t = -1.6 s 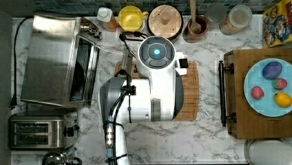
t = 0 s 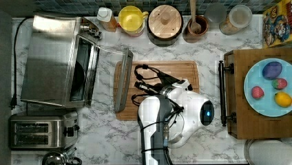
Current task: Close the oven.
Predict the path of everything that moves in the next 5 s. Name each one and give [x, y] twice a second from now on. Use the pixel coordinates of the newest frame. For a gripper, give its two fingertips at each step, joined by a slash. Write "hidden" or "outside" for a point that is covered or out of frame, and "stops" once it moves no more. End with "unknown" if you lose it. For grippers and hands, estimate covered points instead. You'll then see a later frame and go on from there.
glass toaster oven door: [110, 78] [110, 78] [110, 78] [110, 78] [110, 78] [110, 78] [110, 78] [108, 77] [104, 76] [101, 74] [95, 73]
gripper: [144, 85]/[141, 84] [145, 85]/[142, 84] [138, 91]/[135, 90] [139, 87]/[137, 86] [136, 80]/[133, 79] [132, 78]/[129, 78] [131, 78]/[128, 77] [131, 79]/[128, 78] [126, 78]/[123, 77] [118, 74]/[115, 74] [100, 74]/[96, 73]

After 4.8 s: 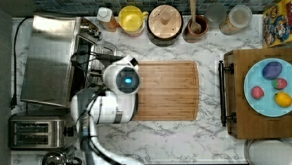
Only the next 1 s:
glass toaster oven door: [99, 73] [90, 72] [85, 71]
gripper: [107, 72]/[103, 72] [87, 75]/[83, 75] [68, 71]/[64, 70]

